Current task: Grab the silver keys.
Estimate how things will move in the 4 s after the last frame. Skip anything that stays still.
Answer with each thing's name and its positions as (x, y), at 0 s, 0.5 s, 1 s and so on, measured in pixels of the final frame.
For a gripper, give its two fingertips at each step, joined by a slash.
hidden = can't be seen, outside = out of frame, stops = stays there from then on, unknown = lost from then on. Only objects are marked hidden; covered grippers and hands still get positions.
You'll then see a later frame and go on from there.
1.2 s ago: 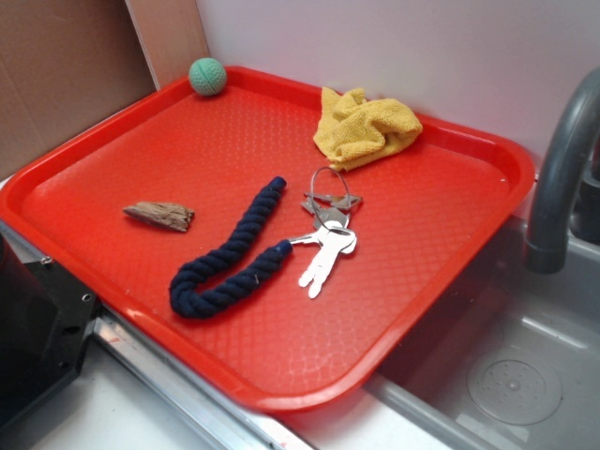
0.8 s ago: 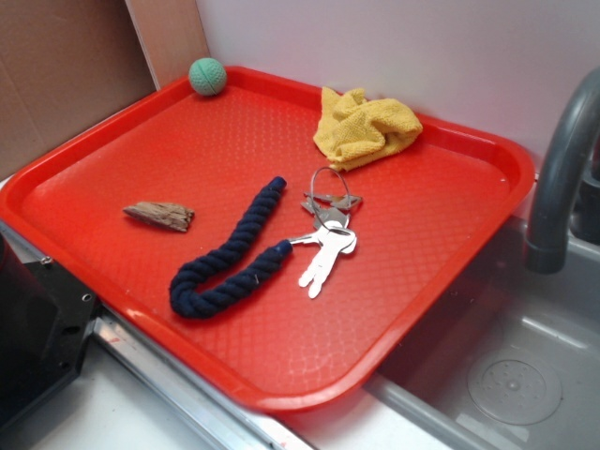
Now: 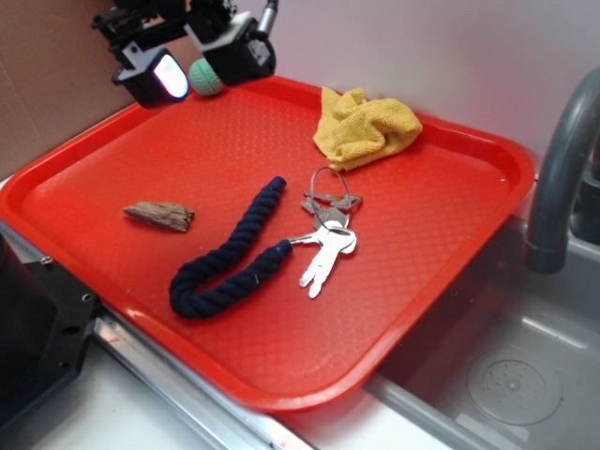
silver keys on wire ring: (328, 234) (328, 234) (328, 234) (328, 234) (329, 234) (330, 235) (290, 201) (188, 108) (127, 52)
robot's right gripper: (192, 100)/(259, 78) (198, 105)/(263, 82) (216, 115)/(283, 95) (292, 151)/(363, 135) (316, 193)/(388, 183) (341, 207)/(398, 203) (355, 206)/(377, 205) (268, 98)/(285, 99) outside

